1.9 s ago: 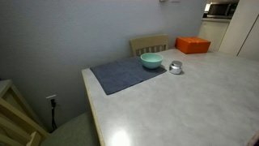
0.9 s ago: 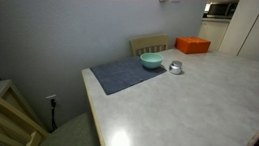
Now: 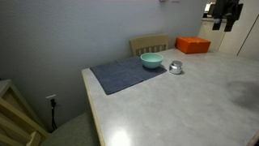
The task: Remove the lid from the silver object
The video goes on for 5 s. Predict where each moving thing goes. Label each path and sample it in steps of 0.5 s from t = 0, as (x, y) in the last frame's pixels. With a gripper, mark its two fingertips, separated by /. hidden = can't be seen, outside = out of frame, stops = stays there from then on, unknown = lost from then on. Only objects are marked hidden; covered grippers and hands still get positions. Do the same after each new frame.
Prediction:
gripper: (226, 31)/(216, 30) (212, 30)/(203, 31) (202, 44)/(195, 46) (197, 41)/(190, 43) (192, 46)/(184, 49) (185, 56)/(178, 60) (183, 60)/(176, 65) (183, 55)/(176, 60) (183, 55)/(175, 59) (183, 60)/(175, 64) (181, 61)/(174, 65)

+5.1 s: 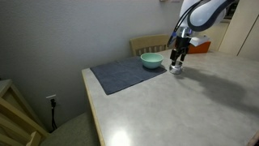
silver lid: (177, 64) (177, 64) (177, 64) (177, 64) (177, 64) (176, 62) (182, 48) (196, 41) (196, 50) (189, 58) (184, 60)
gripper: (181, 61)/(174, 65) (182, 61)/(174, 65) (181, 62)/(174, 66) (180, 63)/(174, 67) (180, 63)/(175, 67) (179, 60)/(174, 63) (184, 47)/(178, 50) (199, 40)/(191, 41) (200, 51)/(193, 52) (193, 60)/(186, 62) (187, 60)/(180, 62)

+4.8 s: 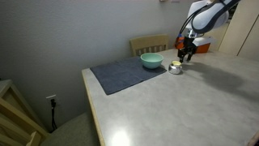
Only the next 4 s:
silver lid: (185, 60) (183, 61) (181, 62) (180, 63) stops
gripper: (188, 60)/(181, 62) (186, 61)/(179, 64) (184, 63)/(177, 65) (183, 64)/(177, 66) (183, 64)/(177, 66) (184, 64)/(177, 66) (183, 62)/(174, 65) (183, 53)/(174, 56) (187, 47)/(176, 48)

